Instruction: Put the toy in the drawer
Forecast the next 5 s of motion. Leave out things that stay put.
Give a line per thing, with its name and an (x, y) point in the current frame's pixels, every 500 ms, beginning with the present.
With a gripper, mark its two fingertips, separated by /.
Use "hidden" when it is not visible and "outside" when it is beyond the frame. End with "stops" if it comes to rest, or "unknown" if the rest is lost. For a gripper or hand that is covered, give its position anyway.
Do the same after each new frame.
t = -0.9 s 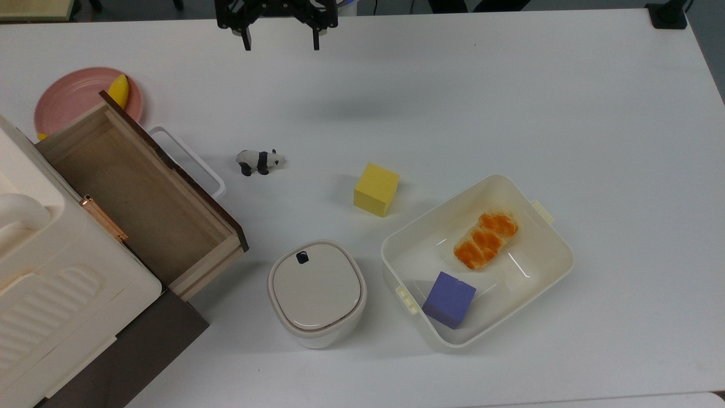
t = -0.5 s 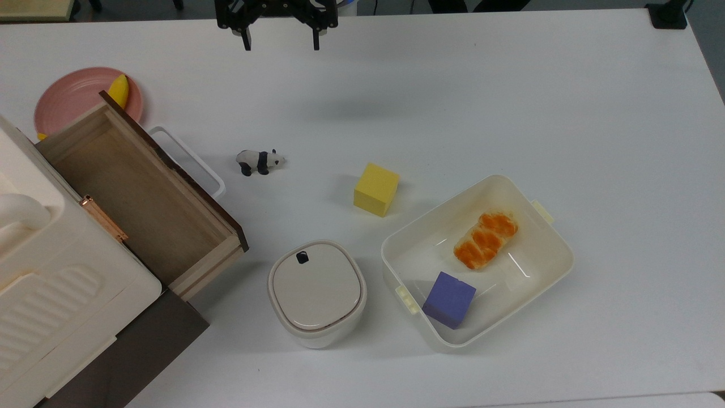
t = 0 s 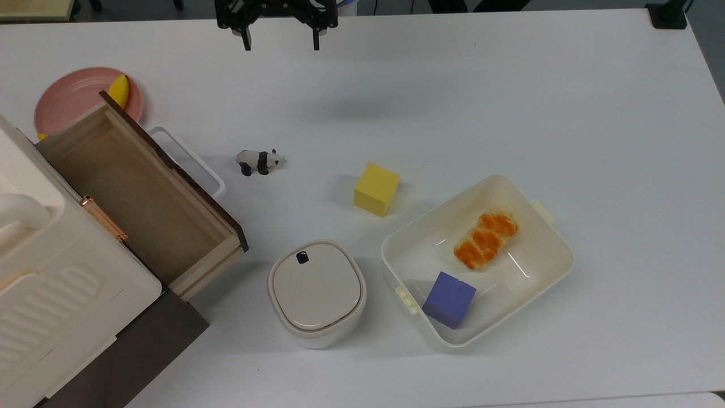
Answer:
toy panda: (259, 162) (259, 162) (259, 162) (259, 162) (259, 162) (259, 162) (259, 162) (260, 162) (261, 164) (272, 161) (265, 143)
gripper: (251, 46)/(313, 45) (251, 47)/(313, 46) (245, 58)/(303, 39) (240, 77)/(288, 47) (242, 126)/(281, 96) (249, 159)/(282, 129) (238, 175)/(263, 141) (241, 170)/(252, 153) (244, 170)/(254, 156) (246, 168)/(257, 154) (248, 142)/(264, 130)

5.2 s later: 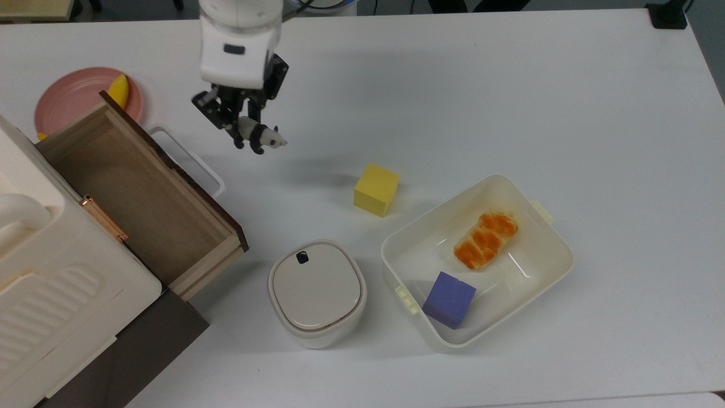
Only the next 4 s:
toy panda: (258, 135) (168, 120) (107, 155) (120, 174) (127, 178) stops
gripper: (234, 133)/(253, 122) (140, 109)/(166, 102) (81, 146)/(108, 141) (95, 169)/(124, 162) (87, 163)/(137, 153) (182, 148)/(234, 141) (239, 97)/(302, 93) (249, 47)/(312, 51) (253, 46)/(316, 49)

